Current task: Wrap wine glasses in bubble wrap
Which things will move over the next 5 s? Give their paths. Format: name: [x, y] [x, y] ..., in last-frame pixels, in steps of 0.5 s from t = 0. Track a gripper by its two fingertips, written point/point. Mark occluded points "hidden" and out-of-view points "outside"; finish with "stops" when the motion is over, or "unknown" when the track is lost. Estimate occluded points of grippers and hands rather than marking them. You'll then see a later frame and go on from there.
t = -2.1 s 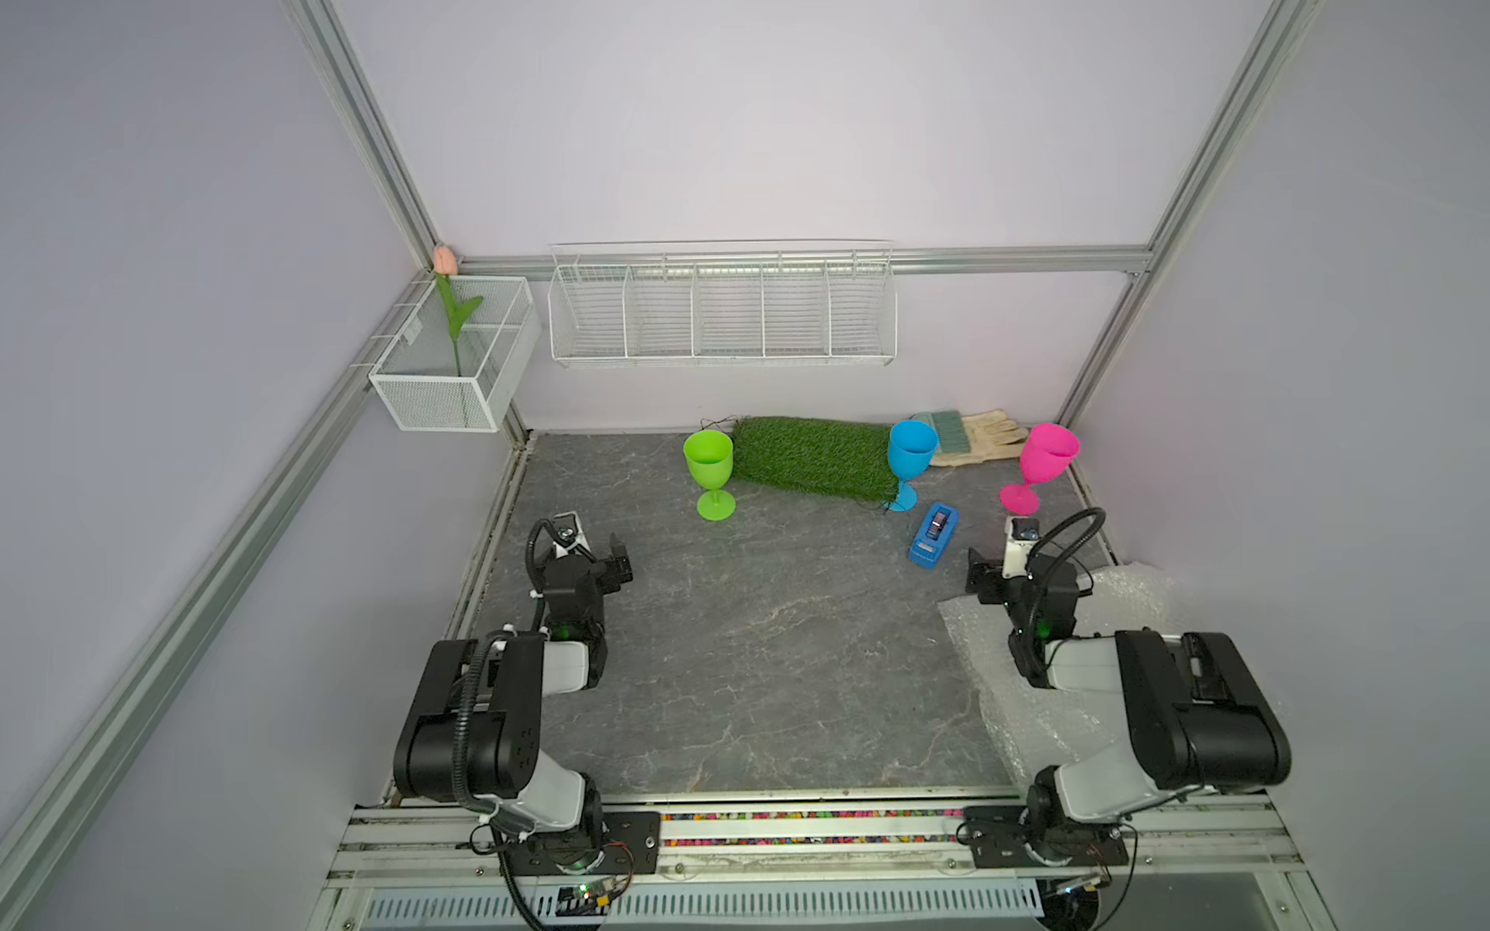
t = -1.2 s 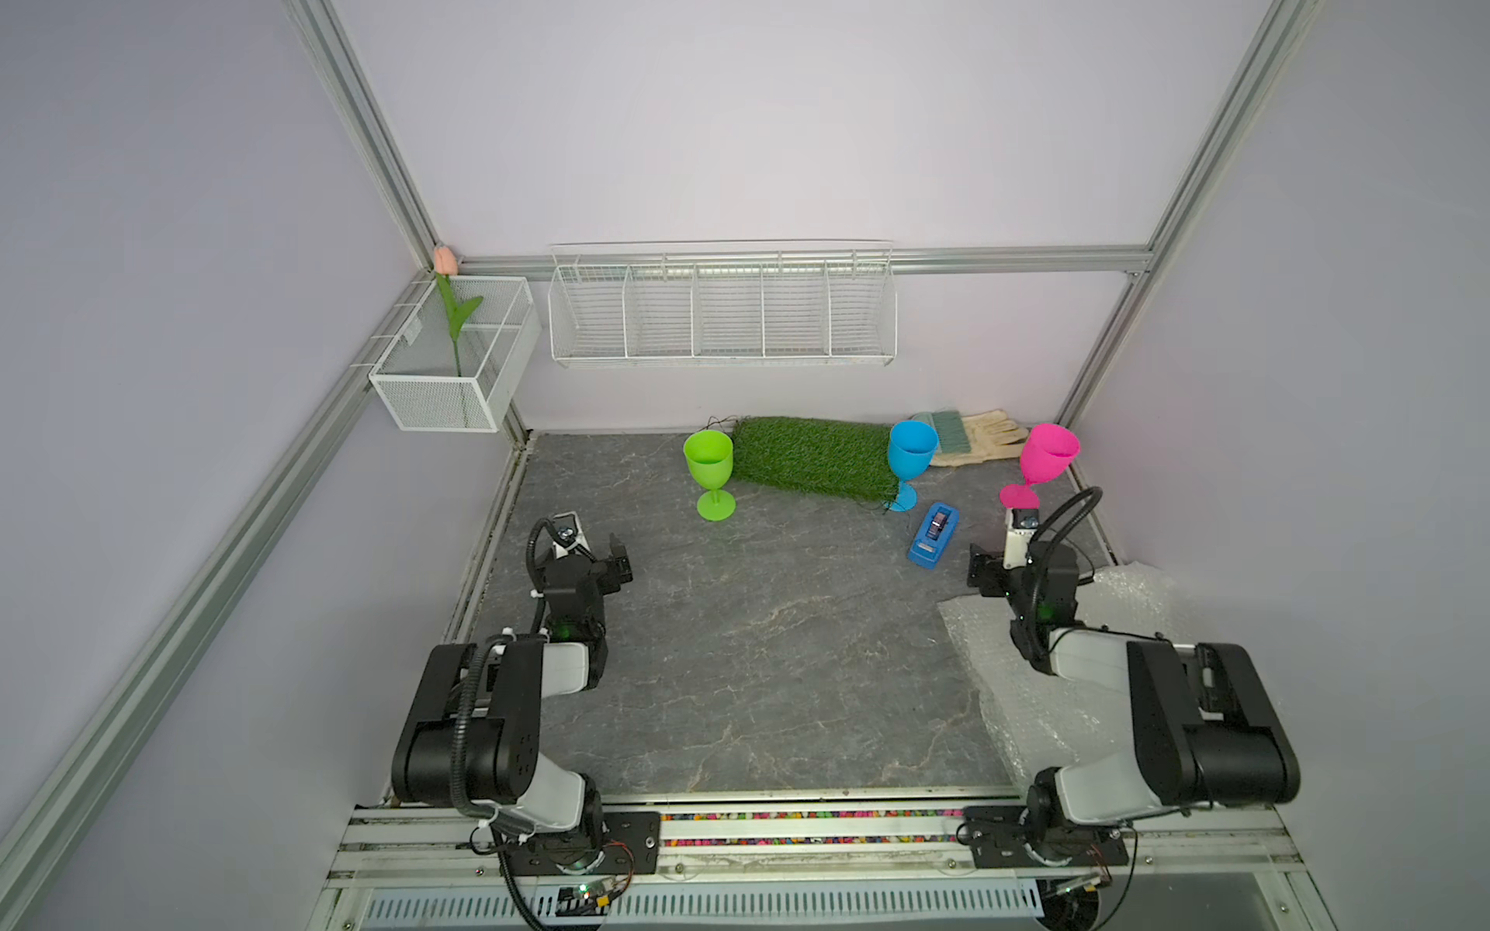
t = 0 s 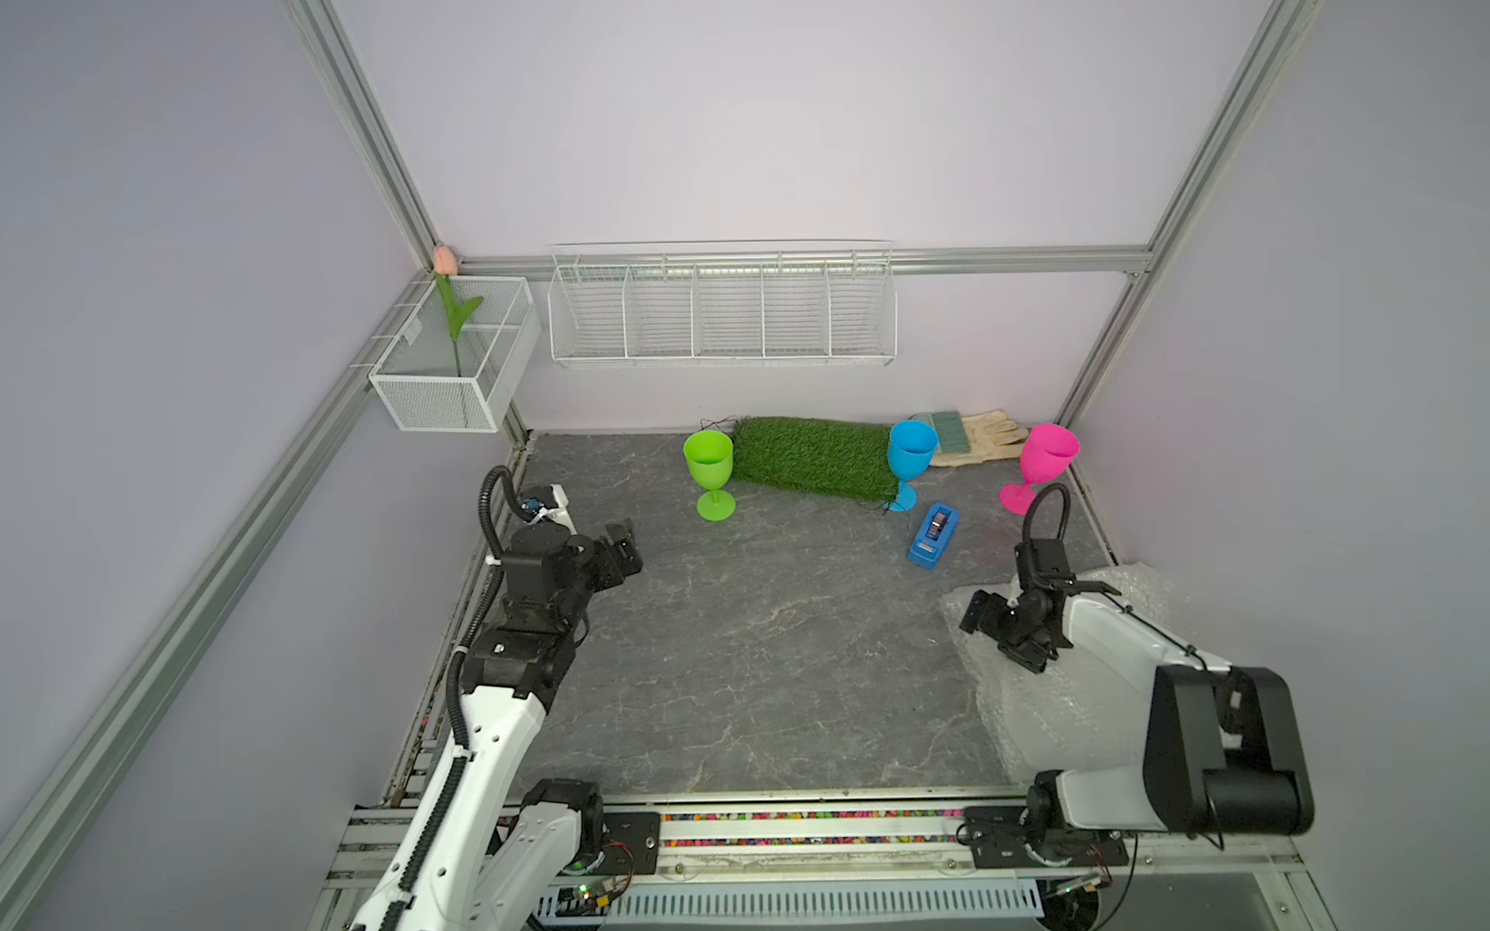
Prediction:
bubble wrap sheet: [1078, 670] [1067, 632] [1064, 631] [1064, 630] [1064, 629] [1064, 631] [1063, 630] [1062, 627] [969, 628] [874, 642] [803, 656]
robot's left gripper: [568, 544]/[627, 523] [563, 530]/[628, 514] [561, 532]/[629, 525] [554, 530]/[624, 523] [549, 531]/[620, 523] [550, 531]/[620, 523] [551, 531]/[621, 523] [551, 531]/[621, 523] [559, 531]/[619, 518] [599, 558]/[648, 539] [651, 599]/[688, 588]
robot's right gripper: [963, 625]/[1008, 652] [962, 568]/[1004, 587] [952, 590]/[995, 601] [967, 606]/[981, 608] [988, 594]/[997, 595] [978, 597]/[998, 599] [961, 613]/[976, 614] [980, 604]/[982, 604] [867, 592]/[869, 592] [717, 608]/[719, 608] [770, 574]/[796, 574]

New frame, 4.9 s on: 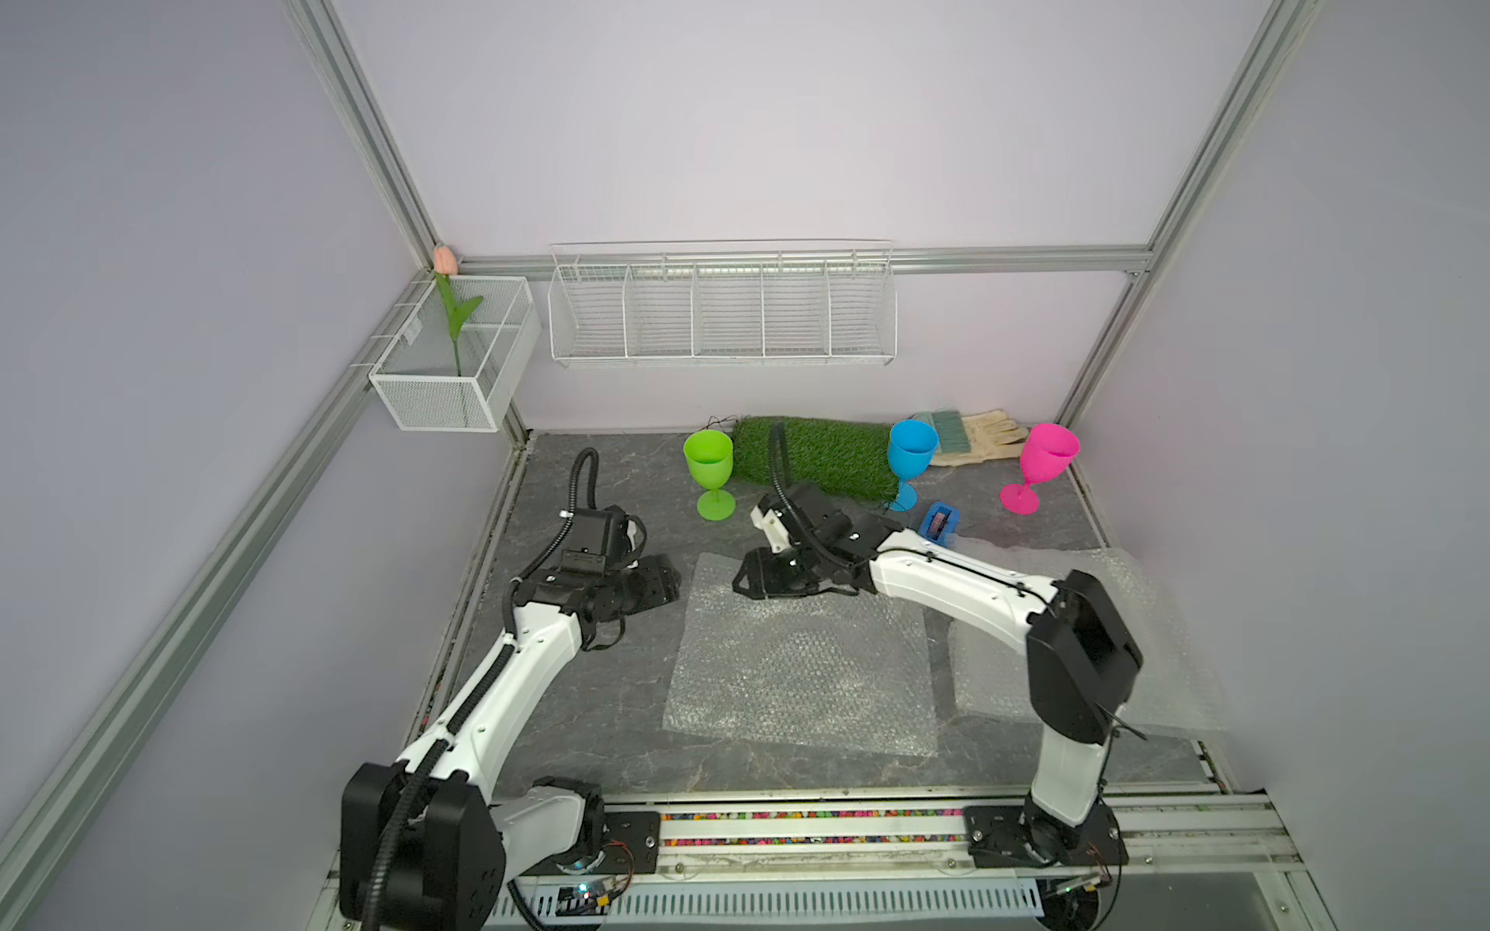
robot's left gripper: [639, 592]/[678, 579] [668, 619]/[703, 612] [678, 634]/[701, 630] [671, 638]/[675, 638] [643, 632]/[666, 627] [661, 592]/[694, 584] [670, 493]/[724, 482] [682, 462]/[735, 455] [692, 469]/[739, 464] [696, 468]/[736, 464] [693, 456]/[734, 454]
robot's right gripper: [735, 586]/[760, 586] [881, 608]/[912, 610] [897, 622]/[924, 624] [887, 608]/[892, 608] [880, 596]/[909, 594] [876, 550]/[918, 550] [871, 548]/[913, 549] [877, 549]/[920, 549] [878, 552]/[921, 552] [881, 550]/[925, 550] [880, 539]/[924, 539]

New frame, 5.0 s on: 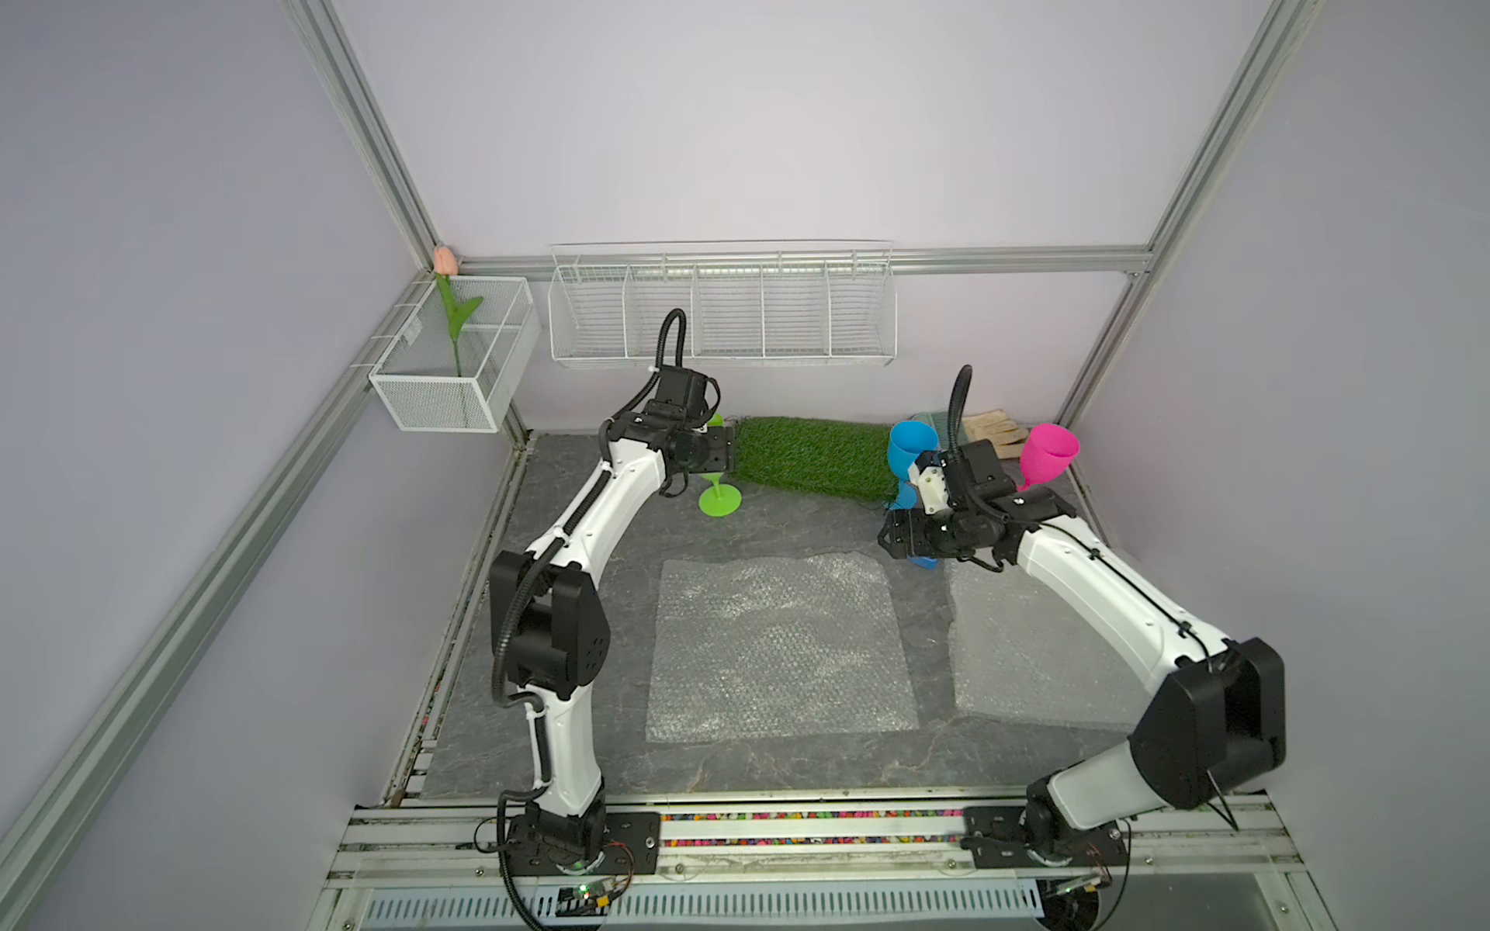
green plastic wine glass: [717, 463] [695, 533] [671, 629] [667, 675] [678, 670] [692, 651] stops
robot's left gripper: [693, 456]/[734, 453] [681, 500]/[725, 497] [645, 621]/[692, 616] [643, 662]/[691, 655] [657, 648]/[707, 642] [671, 629]/[724, 624] [667, 618]/[725, 614] [659, 630]/[717, 620] [623, 649]/[664, 627] [650, 662]/[667, 652] [664, 653]/[665, 652]
robot's right gripper: [880, 539]/[924, 539] [881, 539]/[924, 539] [879, 546]/[923, 546] [875, 553]/[918, 552] [874, 557]/[917, 556] [874, 557]/[917, 557] [869, 566]/[912, 563] [830, 578]/[871, 577] [724, 606]/[763, 608] stops

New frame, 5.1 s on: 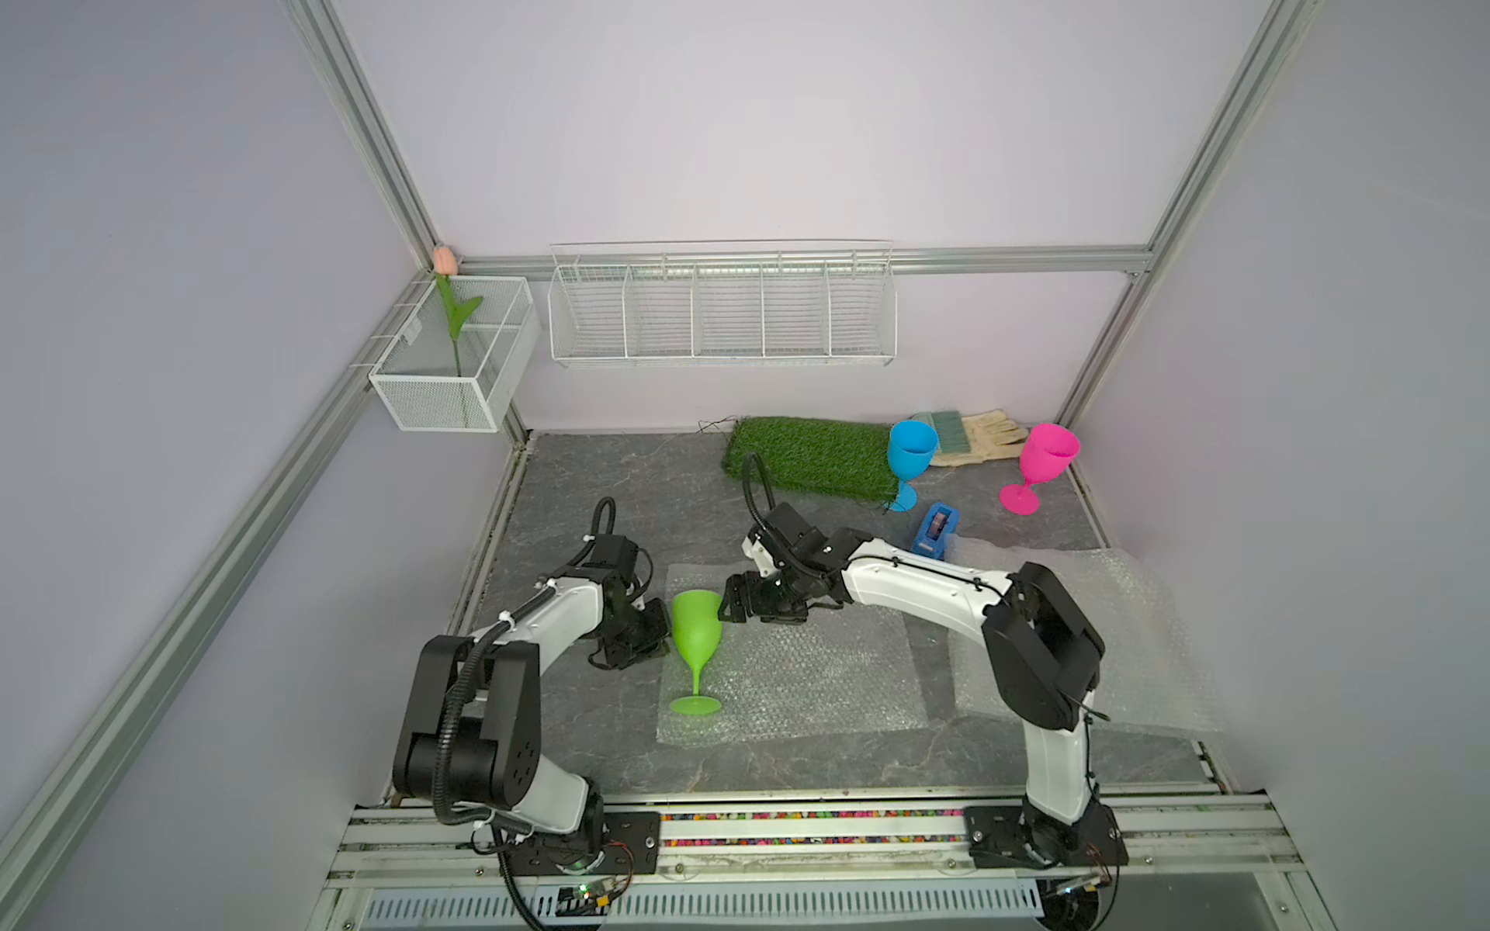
green plastic wine glass: [696, 642] [719, 638] [738, 635] [746, 638] [747, 642] [748, 644] [756, 648] stops
robot's left gripper: [666, 651]/[668, 651] [692, 627]/[693, 626] [728, 619]/[730, 619] [758, 621]/[759, 621] [766, 621]/[768, 621] [766, 621]/[767, 620] [730, 596]/[778, 589] [729, 612]/[786, 610] [742, 613]/[793, 609] [744, 613]/[792, 608] [728, 611]/[783, 604]
robot's right gripper: [720, 615]/[760, 617] [746, 619]/[783, 620] [759, 629]/[795, 631] [782, 622]/[812, 626] [764, 588]/[777, 593] [762, 596]/[764, 597] [780, 603]/[782, 604] [795, 610]/[796, 610] [797, 608]/[806, 611] [812, 623]/[837, 632] [816, 631]/[841, 639]

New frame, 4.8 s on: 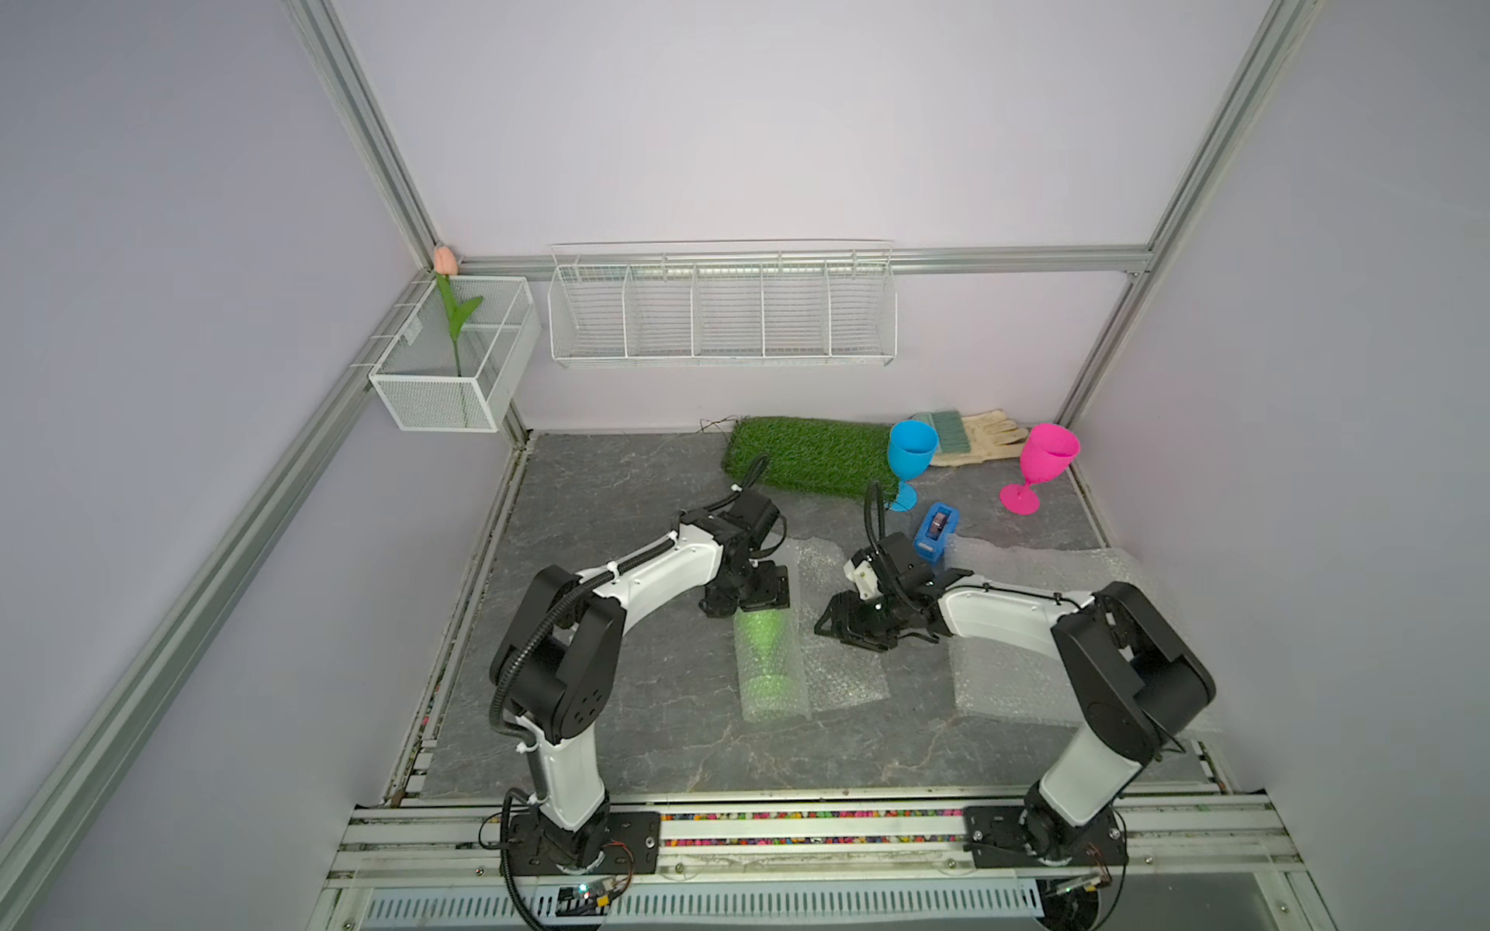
robot's right gripper: [816, 631]/[841, 639] [816, 631]/[841, 639] [816, 631]/[842, 639] [823, 634]/[849, 642] [829, 632]/[857, 639] [821, 668]/[843, 677] [834, 653]/[859, 660] [786, 643]/[806, 649] [776, 636]/[784, 639] [783, 633]/[787, 634] [788, 631]/[792, 633]

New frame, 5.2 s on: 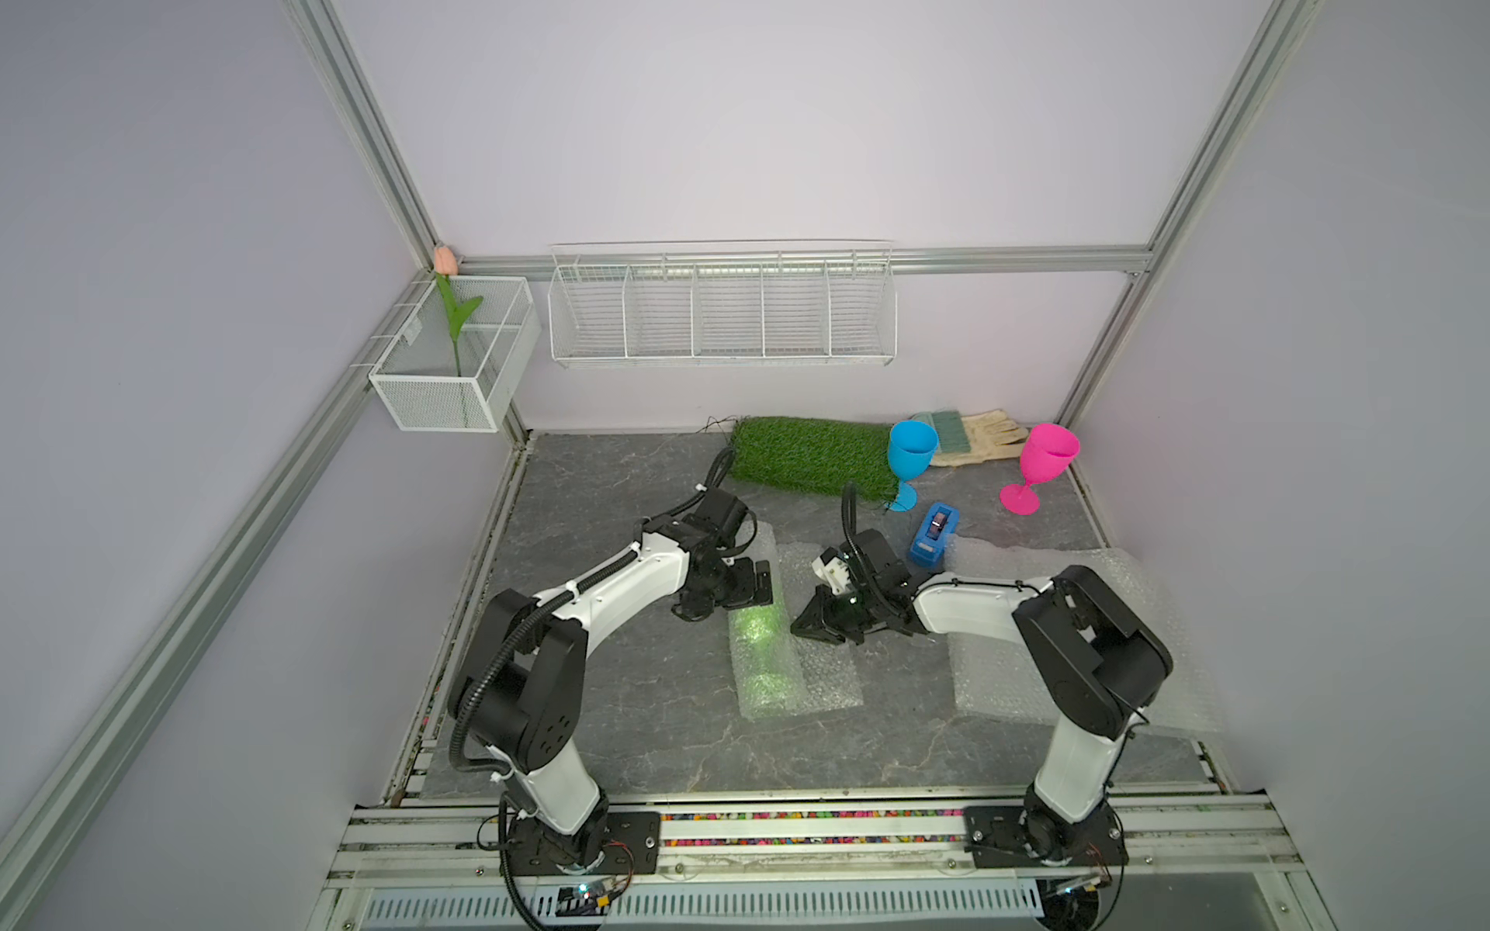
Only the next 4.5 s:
robot's left gripper: [715, 609]/[770, 599] [734, 612]/[786, 600] stops
robot's right gripper: [791, 630]/[795, 632] [804, 615]/[817, 621] [831, 637]/[857, 644] [808, 649]/[830, 659] [812, 661]/[825, 670] [815, 644]/[821, 647] [798, 629]/[800, 630] [774, 633]/[790, 635] [765, 646]/[783, 646] [781, 647]/[783, 647]

